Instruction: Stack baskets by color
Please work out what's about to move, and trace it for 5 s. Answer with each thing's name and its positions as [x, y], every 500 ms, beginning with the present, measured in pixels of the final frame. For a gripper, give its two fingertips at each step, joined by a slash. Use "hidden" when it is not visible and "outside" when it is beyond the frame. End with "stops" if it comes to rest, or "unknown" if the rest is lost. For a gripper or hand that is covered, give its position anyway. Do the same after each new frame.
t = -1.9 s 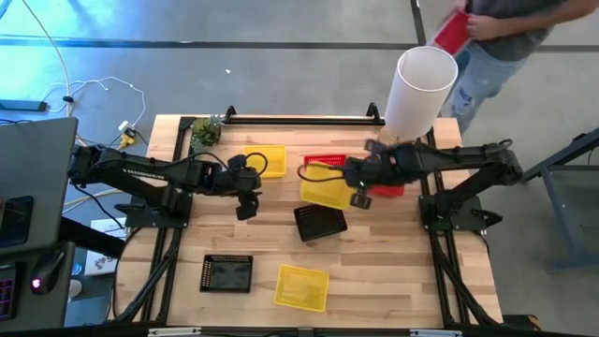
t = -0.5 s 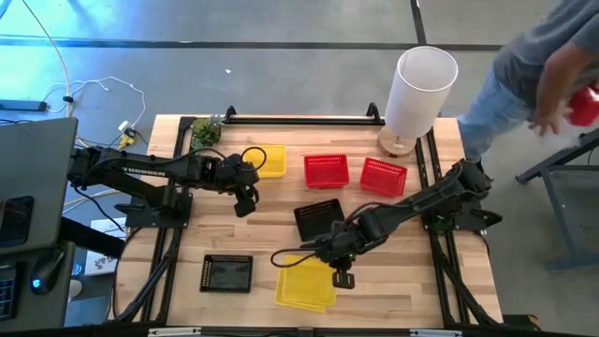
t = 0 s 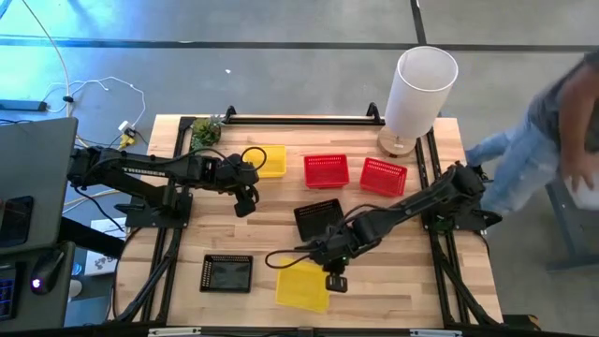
black plastic basket: [226, 273] [226, 273] [226, 273] [226, 273] [226, 273] [226, 273] [226, 273] [226, 273] [226, 273] [232, 270] [249, 254]
robot's left gripper: [254, 184]/[257, 191] [253, 184]/[256, 192] [253, 184]/[256, 192] [253, 185]/[255, 193] [248, 204]/[249, 212] [238, 231]/[237, 239] [228, 246]/[228, 254] [227, 248]/[228, 257] [226, 253]/[226, 261] [234, 256]/[234, 257] [246, 239]/[246, 239]
robot's right gripper: [325, 271]/[325, 271] [326, 273]/[326, 273] [331, 266]/[331, 266] [332, 264]/[333, 256] [334, 240]/[334, 232] [343, 204]/[344, 197] [346, 193]/[348, 185] [353, 181]/[356, 173] [365, 170]/[369, 162] stops

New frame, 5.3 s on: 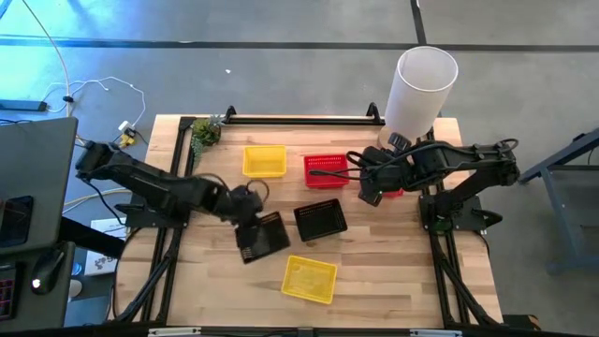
black plastic basket: [262, 238] [283, 214] [303, 195] [317, 194] [318, 202] [314, 209] [313, 212] stops
robot's left gripper: [261, 222]/[261, 222] [287, 191]/[287, 191] [300, 179]/[300, 179] [311, 182]/[311, 182] [315, 193]/[315, 193] [312, 198]/[312, 198] [310, 201]/[310, 201] [308, 199]/[308, 200] [309, 199]/[309, 201] [309, 199]/[309, 206] [305, 193]/[306, 199]
robot's right gripper: [366, 169]/[370, 162] [366, 164]/[370, 157] [367, 152]/[373, 145] [368, 150]/[373, 144] [370, 155]/[375, 149] [372, 163]/[377, 157] stops

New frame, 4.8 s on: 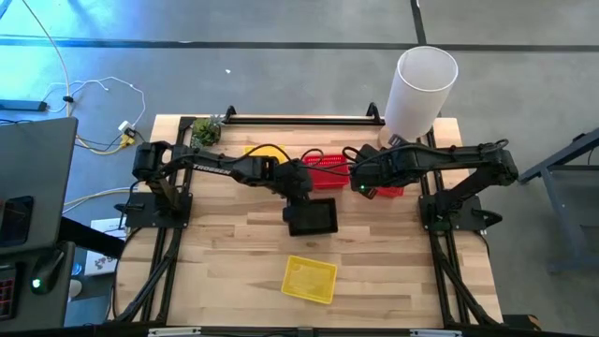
red plastic basket: [383, 177] [383, 177] [383, 177] [383, 177] [383, 177] [383, 176] [369, 169] [344, 159] [328, 162] [327, 165] [327, 168]
robot's left gripper: [307, 196]/[307, 202] [305, 195]/[305, 198] [291, 189]/[291, 193] [277, 183]/[277, 187] [273, 187]/[273, 191] [259, 187]/[259, 191] [248, 193]/[248, 196] stops
robot's right gripper: [372, 166]/[376, 160] [372, 166]/[376, 159] [376, 184]/[380, 178] [382, 192]/[385, 186] [387, 194]/[390, 188] [391, 196]/[391, 196] [383, 185]/[383, 185] [353, 176]/[353, 176] [338, 178]/[338, 178] stops

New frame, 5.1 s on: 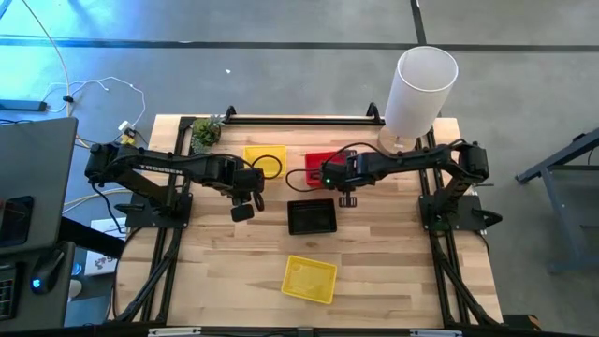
yellow plastic basket: [264, 161] [264, 161] [264, 161] [264, 161] [264, 161] [265, 163] [267, 166] [268, 179] [284, 213] [299, 244] [304, 258]
robot's left gripper: [247, 192]/[248, 195] [247, 191]/[248, 196] [251, 173]/[252, 184] [257, 167]/[257, 177] [260, 169]/[261, 178] [261, 171]/[261, 177] [264, 183]/[264, 183] [262, 192]/[262, 192] [276, 231]/[276, 231] [291, 260]/[291, 260] [298, 275]/[298, 275]
robot's right gripper: [341, 182]/[341, 179] [342, 181]/[343, 173] [347, 177]/[350, 170] [348, 185]/[350, 177] [349, 185]/[351, 178] [349, 185]/[351, 178] [349, 182]/[352, 175] [350, 177]/[354, 170] [352, 165]/[357, 159] stops

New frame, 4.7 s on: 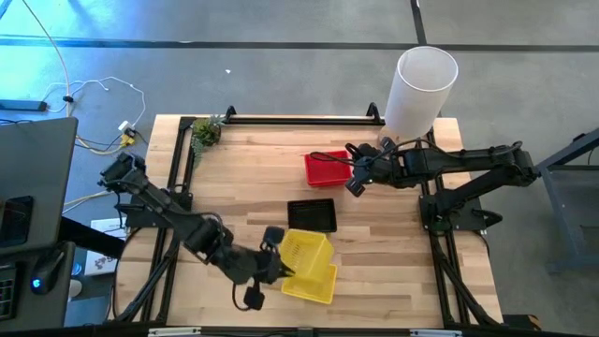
yellow plastic basket: [304, 255] [304, 260] [303, 265] [305, 268] [306, 272] stops
robot's left gripper: [295, 272]/[295, 272] [298, 282]/[298, 282] [297, 279]/[297, 279] [301, 276]/[301, 276] [300, 284]/[300, 284] [298, 290]/[298, 290] [297, 287]/[297, 289] [294, 289]/[290, 297] [283, 262]/[280, 269] [273, 230]/[272, 238] [261, 212]/[261, 219]
robot's right gripper: [353, 164]/[358, 158] [353, 165]/[359, 159] [354, 165]/[360, 159] [355, 164]/[360, 158] [358, 164]/[364, 159] [358, 165]/[364, 159] [358, 165]/[364, 159] [358, 165]/[364, 160] [356, 176]/[361, 170] [350, 176]/[353, 170] [353, 161]/[358, 156]

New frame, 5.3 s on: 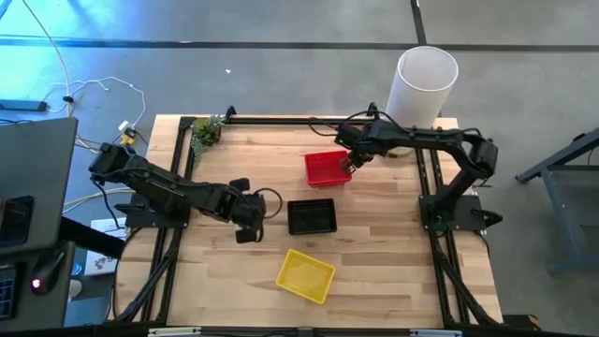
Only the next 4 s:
red plastic basket: [327, 168] [321, 168] [316, 169] stops
red plastic basket: [327, 169] [321, 169] [316, 170] stops
robot's left gripper: [255, 207]/[256, 214] [252, 208]/[253, 214] [255, 211]/[255, 217] [258, 226]/[258, 233] [263, 243]/[263, 250] [267, 256]/[267, 263] [276, 264]/[276, 271] [284, 274]/[283, 280] [285, 278]/[283, 285]
robot's right gripper: [357, 159]/[362, 155] [353, 170]/[359, 166] [339, 172]/[345, 169] [344, 178]/[349, 174] [346, 166]/[351, 162] stops

